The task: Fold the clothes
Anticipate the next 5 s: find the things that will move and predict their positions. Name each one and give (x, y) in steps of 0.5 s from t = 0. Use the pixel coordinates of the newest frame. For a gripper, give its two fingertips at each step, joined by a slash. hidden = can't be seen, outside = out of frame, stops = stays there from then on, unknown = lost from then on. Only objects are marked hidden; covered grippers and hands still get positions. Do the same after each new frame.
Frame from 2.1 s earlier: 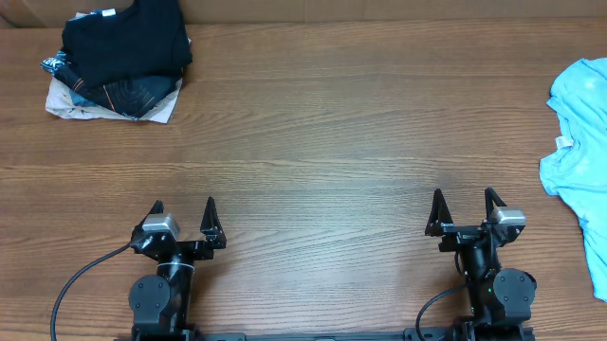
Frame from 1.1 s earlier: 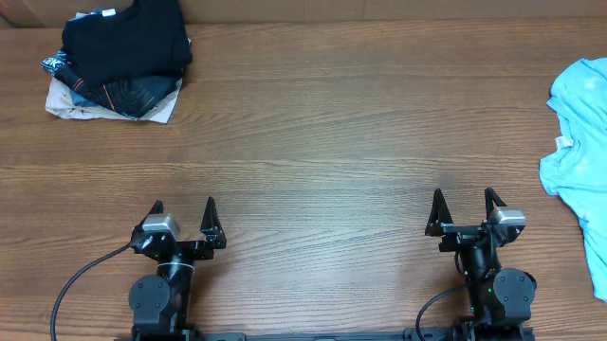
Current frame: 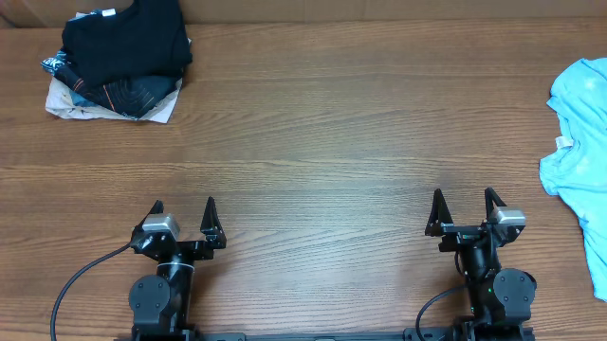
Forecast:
light blue T-shirt: (584, 159) (584, 159) (584, 159) (584, 159) (584, 159) (584, 159) (584, 159) (584, 159) (584, 159) (583, 160) (563, 165)
robot's right gripper: (437, 192)/(486, 190) (438, 192)/(486, 190) (419, 200)/(461, 182) (429, 210)/(480, 178) (462, 97)/(519, 92) (535, 96)/(581, 116) (543, 132)/(583, 155) (543, 144)/(580, 166) (532, 159)/(571, 180) (552, 169)/(555, 171) (515, 144)/(515, 144)

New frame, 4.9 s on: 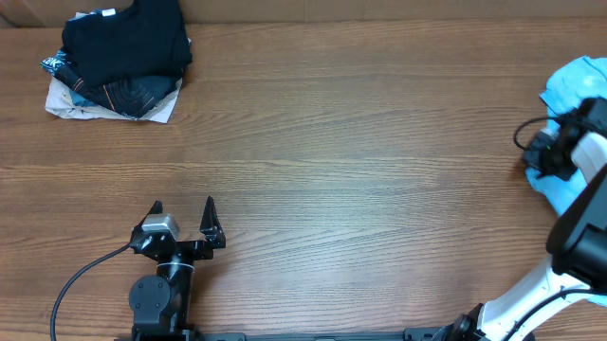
light blue T-shirt: (577, 163) (507, 171) (398, 163) (364, 163) stops
robot's right gripper: (532, 159)/(532, 159) (411, 119)/(411, 119) (280, 157)/(280, 157) (268, 151)/(308, 137) (373, 103)/(420, 107) (523, 118)/(561, 158) (556, 162)/(580, 208) (568, 203)/(582, 248) (547, 225)/(558, 262) (543, 230)/(552, 263) (545, 242)/(546, 246)

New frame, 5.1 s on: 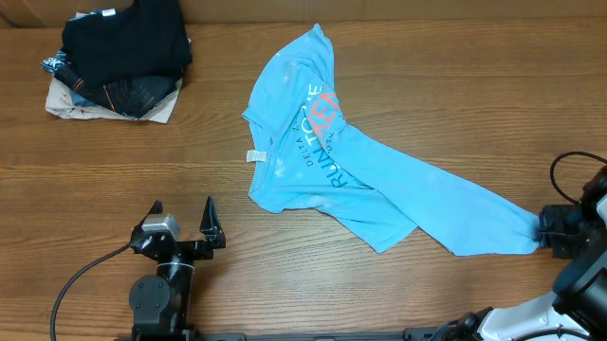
light blue T-shirt: (361, 163) (372, 157) (383, 154) (388, 156) stops
robot's left gripper: (162, 202)/(209, 198) (162, 202)/(209, 198) (162, 202)/(209, 198) (162, 202)/(209, 198) (164, 202)/(210, 197) (210, 195)/(248, 212) (217, 194)/(254, 219) (225, 156)/(263, 188) (286, 169)/(327, 189) (330, 203)/(375, 206) (357, 213)/(401, 218)
robot's right gripper: (544, 246)/(544, 246) (579, 185)/(579, 185) outside outside outside (580, 130)/(592, 177) (533, 116)/(552, 159) (520, 122)/(545, 163) (523, 123)/(549, 164) stops

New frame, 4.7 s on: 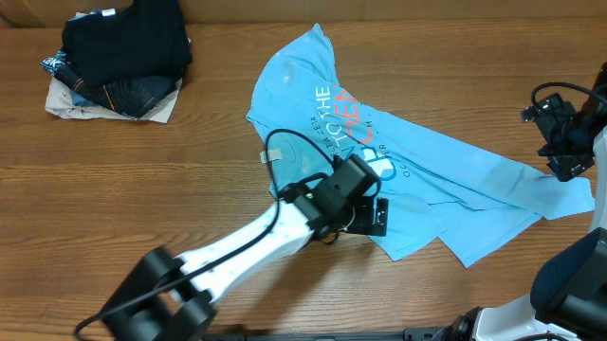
light blue T-shirt: (387, 160) (387, 160) (387, 160) (387, 160) (387, 160) (387, 160) (387, 160) (386, 161) (386, 161) (379, 163) (352, 174)
robot's left gripper: (339, 214)/(384, 217) (356, 223)/(400, 229) (360, 227)/(396, 230) (364, 230)/(409, 235) (359, 223)/(408, 224) (349, 241)/(394, 233) (351, 248)/(394, 237) (352, 253)/(394, 242) (363, 252)/(382, 246) (321, 232)/(321, 232) (257, 214)/(257, 214)
robot's right gripper: (524, 122)/(550, 163) (525, 122)/(551, 163) (525, 122)/(551, 163) (525, 123)/(551, 164) (526, 121)/(552, 161) (526, 121)/(552, 162) (526, 121)/(552, 162) (525, 122)/(552, 163) (525, 122)/(552, 163) (519, 125)/(544, 166) (474, 129)/(504, 166)

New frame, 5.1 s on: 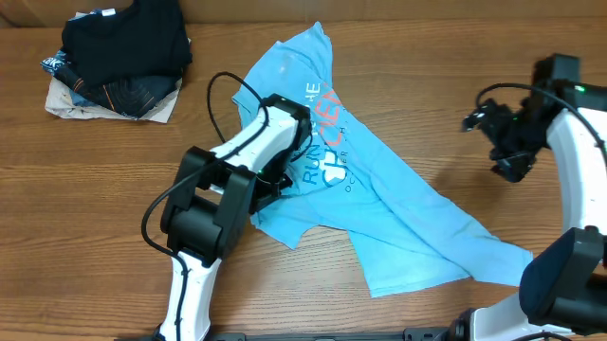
light blue T-shirt: (346, 177) (341, 178) (338, 178) (338, 178) (339, 177) (341, 175) (344, 172) (344, 172) (344, 171) (338, 168) (322, 163)
robot's left gripper: (252, 212)/(252, 212) (238, 201)/(239, 201) (238, 201)/(239, 200) (238, 201)/(239, 200) (238, 201)/(239, 200) (241, 199)/(241, 199) (257, 185)/(257, 185) (260, 181)/(260, 180) (249, 177)/(250, 177) (229, 156)/(229, 156) (186, 136)/(186, 136)
robot's right gripper: (460, 132)/(492, 167) (412, 157)/(444, 172) (371, 217)/(404, 221) (367, 221)/(397, 225) (384, 219)/(389, 220) (414, 188)/(416, 188) (447, 138)/(450, 140) (424, 152)/(449, 170) (400, 182)/(428, 195) (387, 193)/(418, 208) (377, 203)/(407, 219)

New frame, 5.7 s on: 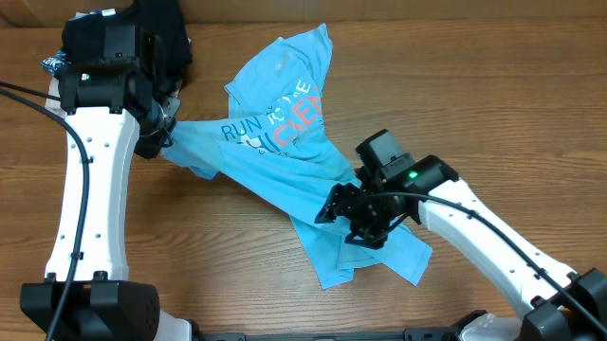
light blue T-shirt: (299, 156) (293, 156) (288, 155) (285, 154) stops
robot's left gripper: (159, 135)/(159, 134) (153, 133)/(154, 132) (148, 138)/(148, 137) (148, 141)/(148, 140) (148, 144)/(148, 143) (145, 147)/(146, 145) (140, 149)/(141, 147) stops
robot's right gripper: (316, 222)/(346, 240) (305, 214)/(334, 246) (294, 210)/(318, 250) (296, 201)/(314, 243) (303, 204)/(316, 238) (330, 201)/(336, 217) (361, 169)/(370, 184) (367, 166)/(380, 183) (425, 185)/(436, 209) (399, 221)/(414, 249) (389, 227)/(406, 256)

